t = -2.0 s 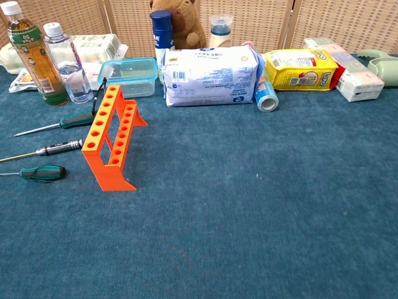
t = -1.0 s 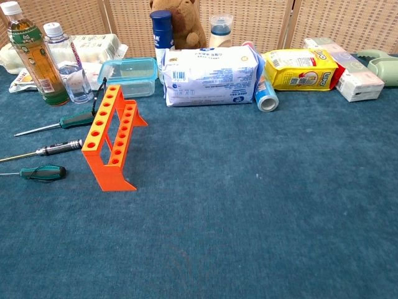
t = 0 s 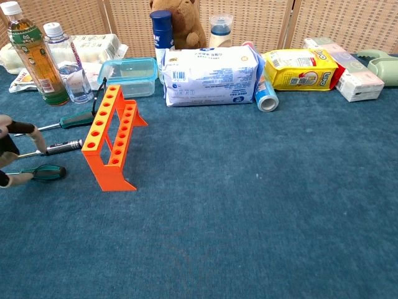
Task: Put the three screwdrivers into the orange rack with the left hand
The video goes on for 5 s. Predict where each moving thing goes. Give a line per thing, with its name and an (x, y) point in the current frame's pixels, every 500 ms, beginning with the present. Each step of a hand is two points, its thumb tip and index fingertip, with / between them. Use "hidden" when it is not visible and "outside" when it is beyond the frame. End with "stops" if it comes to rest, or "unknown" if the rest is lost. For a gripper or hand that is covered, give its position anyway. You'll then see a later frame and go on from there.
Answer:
small green-handled screwdriver: (39, 173) (39, 173) (39, 173) (33, 167) (11, 135) (2, 109) (8, 114) (23, 77) (42, 80) (50, 83) (49, 81)
left robot hand: (32, 176)/(45, 151) (45, 181)/(55, 159) (52, 180)/(60, 167) (46, 173)/(56, 164) (20, 143)/(31, 131) (0, 118)/(10, 92) outside (4, 70)/(21, 39) (23, 71)/(45, 52) (32, 75)/(53, 55) (31, 73)/(51, 53)

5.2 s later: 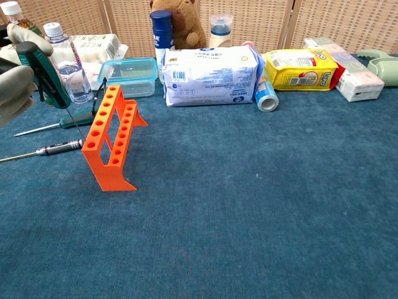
small green-handled screwdriver: (49, 80) (55, 86) (58, 95) (65, 107) (72, 117) (75, 123) (78, 126) (78, 127) (83, 126) (88, 124) (88, 124)
left robot hand: (31, 72)/(51, 52) (40, 77)/(59, 59) (43, 87)/(60, 69) (50, 98)/(67, 81) (59, 109)/(74, 93) (64, 115)/(79, 99) (69, 121)/(81, 102) (68, 129)/(78, 100) (52, 118)/(59, 64) (30, 104)/(34, 32) (1, 94)/(4, 42)

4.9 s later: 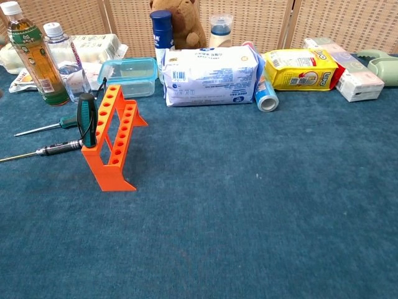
black and silver screwdriver: (51, 150) (51, 150) (51, 150) (51, 150) (51, 150) (51, 150) (51, 150) (51, 150) (51, 152) (50, 153) (50, 140)
left robot hand: (1, 94)/(4, 42) outside (28, 140)/(19, 117) (37, 149)/(32, 115) (56, 152)/(53, 127) (63, 149)/(63, 134) (68, 149)/(68, 137) (73, 152)/(72, 141) (74, 154)/(72, 145) (72, 155)/(71, 146) (66, 139)/(65, 127)

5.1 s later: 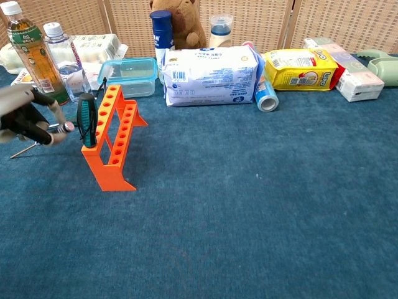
black and silver screwdriver: (50, 136) (42, 106) (28, 83) (22, 77) (29, 74) (40, 69) (51, 74) (65, 82) (73, 91) (76, 94) (80, 98)
left robot hand: (65, 135)/(64, 123) (42, 99)/(42, 86) (24, 77)/(27, 64) outside (8, 62)/(14, 42) (25, 56)/(33, 43) (40, 58)/(46, 47) (56, 63)/(60, 54) (67, 71)/(70, 62) (71, 75)/(76, 66) (75, 79)/(80, 71)

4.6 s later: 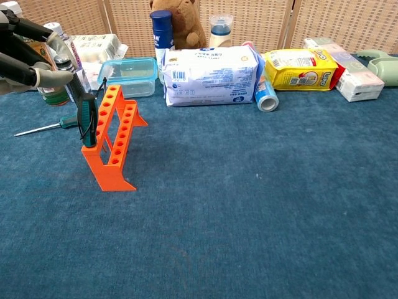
black and silver screwdriver: (76, 95) (81, 99) (80, 96) (85, 108) (90, 120) stops
left robot hand: (72, 76)/(77, 67) (76, 81)/(81, 73) (73, 76)/(83, 69) (67, 64)/(82, 52) (49, 50)/(61, 31) (9, 46)/(4, 22) (19, 75)/(15, 56) (43, 97)/(39, 83) (58, 108)/(53, 93) (72, 117)/(66, 101) (81, 121)/(77, 105)

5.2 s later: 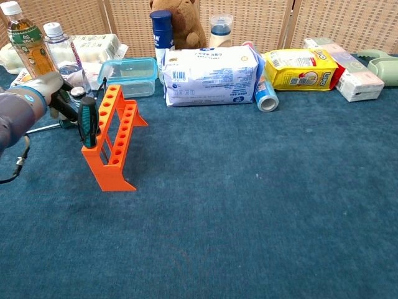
large green-handled screwdriver: (68, 122) (68, 122) (68, 121) (68, 106) (59, 71) (50, 42) (59, 27) (76, 34) (77, 35) (71, 35) (71, 35)
left robot hand: (83, 121)/(80, 107) (86, 122)/(85, 109) (86, 123)/(87, 111) (81, 104)/(82, 87) (64, 67)/(58, 48) (50, 35)/(47, 15) (47, 6)/(49, 2) (63, 14)/(64, 0) (64, 16)/(64, 0) (59, 16)/(60, 0) (58, 16)/(59, 0)

